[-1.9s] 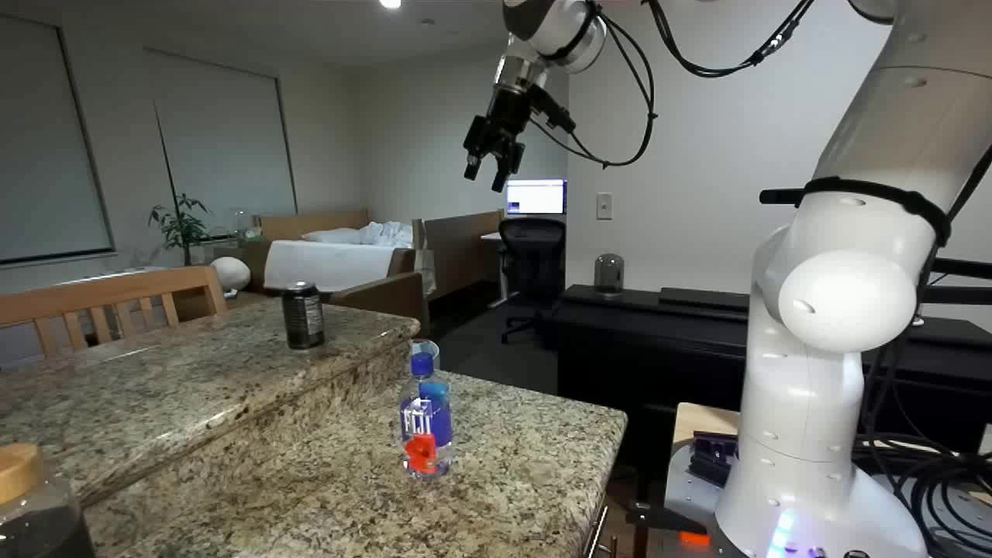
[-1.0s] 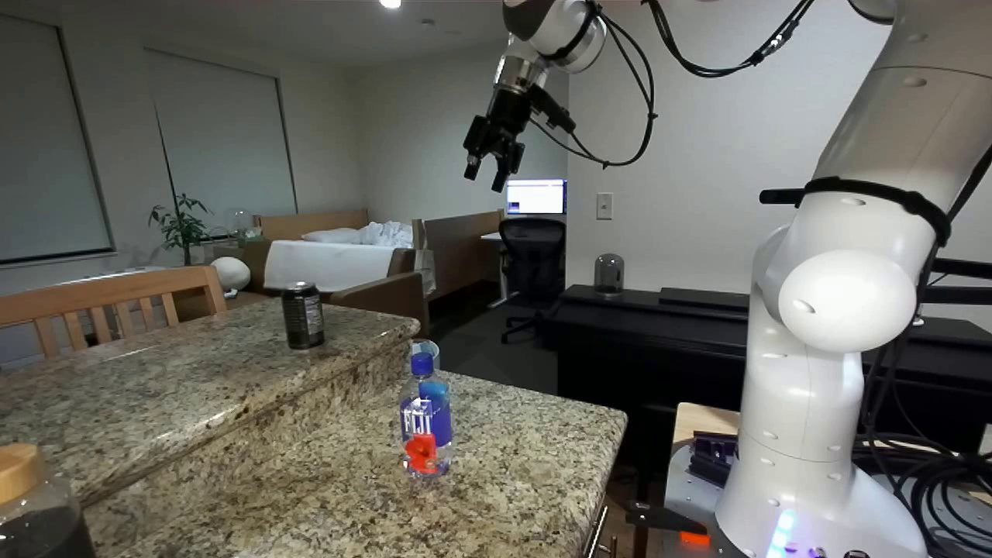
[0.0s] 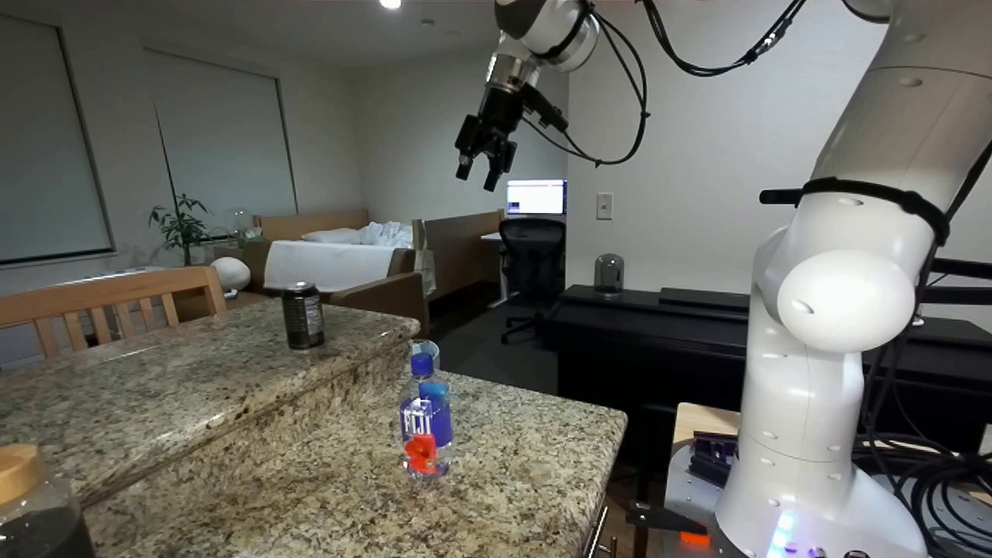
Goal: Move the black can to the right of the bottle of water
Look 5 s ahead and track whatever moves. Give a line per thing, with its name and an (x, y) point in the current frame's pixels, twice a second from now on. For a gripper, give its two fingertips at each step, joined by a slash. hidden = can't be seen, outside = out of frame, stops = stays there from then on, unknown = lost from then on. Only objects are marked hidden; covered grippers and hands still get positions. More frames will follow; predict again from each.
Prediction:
gripper: (487, 191)/(462, 181) (423, 208)/(395, 203) (365, 231)/(336, 232) (356, 232)/(326, 232) (320, 248)/(287, 250) (313, 264)/(283, 271) (313, 277)/(283, 287) (326, 282)/(296, 292) (324, 281)/(294, 291) (304, 276)/(273, 286) (318, 272)/(288, 282)

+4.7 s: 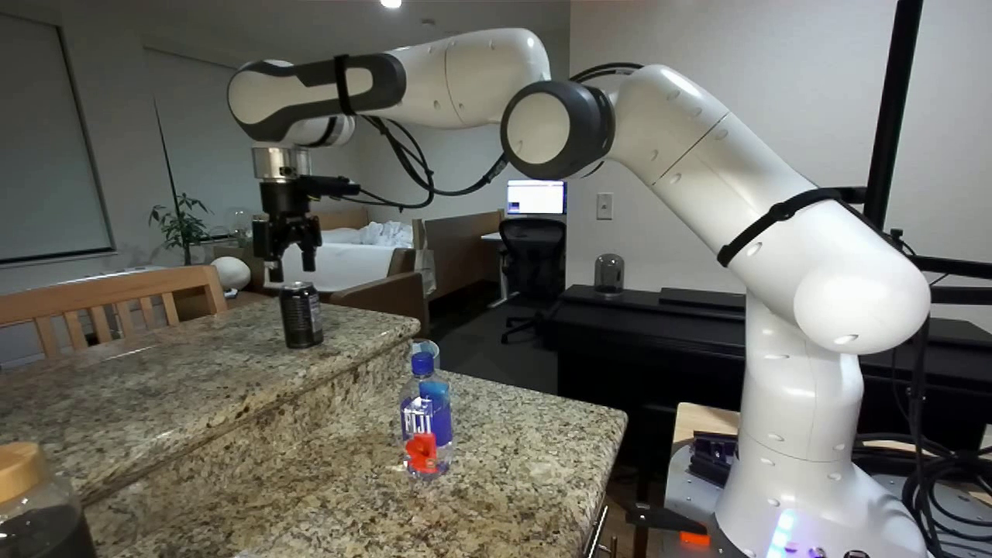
black can: (301, 316) (301, 316) (301, 316) (298, 317) (295, 318) (292, 319) (290, 320) (288, 320) (289, 307) (303, 278) (342, 263)
gripper: (309, 272)/(278, 282) (319, 278)/(289, 288) (321, 295)/(290, 304) (316, 302)/(294, 309) (316, 301)/(292, 309) (307, 290)/(274, 298) (302, 297)/(269, 305) (296, 306)/(270, 313) (294, 302)/(269, 309) (310, 264)/(285, 268) (353, 249)/(330, 252)

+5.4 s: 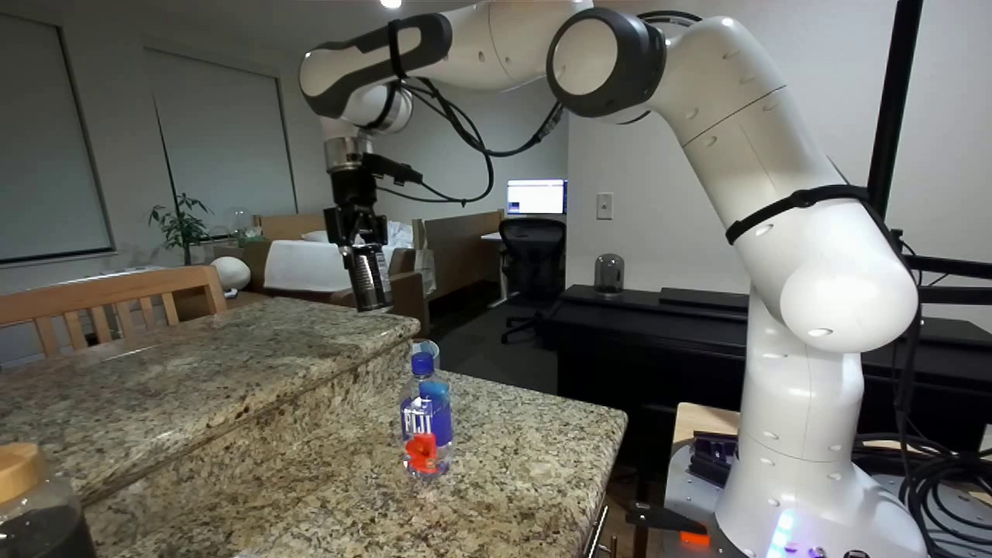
black can: (369, 279) (377, 284) (383, 295) (408, 316) (440, 335) (434, 366) (414, 397) (465, 361) (492, 334) (491, 331) (488, 350)
gripper: (376, 269)/(353, 270) (386, 276)/(363, 276) (389, 282)/(365, 283) (409, 303)/(388, 310) (446, 321)/(426, 329) (446, 351)/(422, 361) (422, 374)/(395, 382) (478, 346)/(455, 356) (498, 313)/(477, 321) (496, 309)/(475, 317) (492, 334)/(472, 344)

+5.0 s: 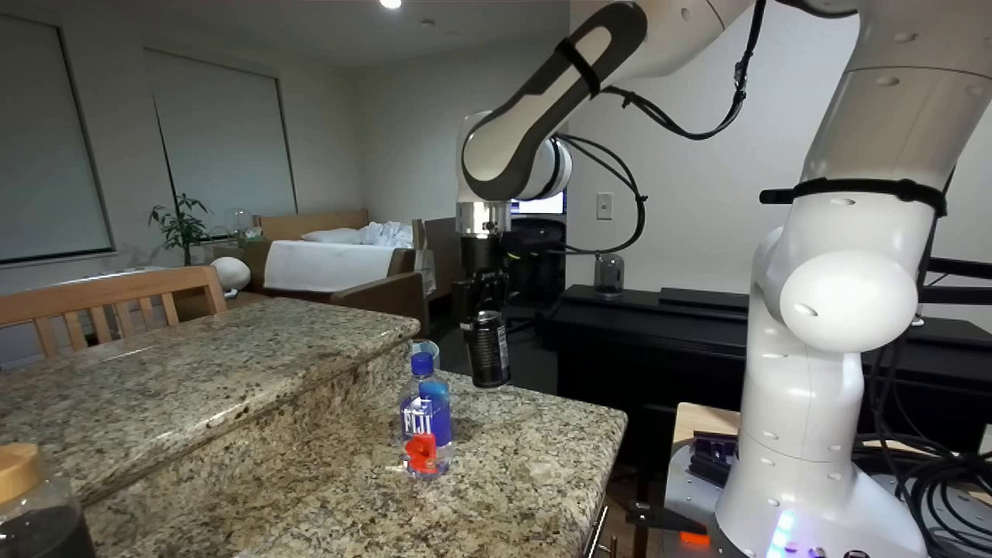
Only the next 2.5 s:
black can: (488, 350) (481, 380) (467, 391) (465, 399) stops
gripper: (492, 334)/(472, 344) (486, 364)/(467, 375) (473, 372)/(453, 386) (470, 380)/(447, 394) (469, 373)/(441, 388) (478, 359)/(453, 374)

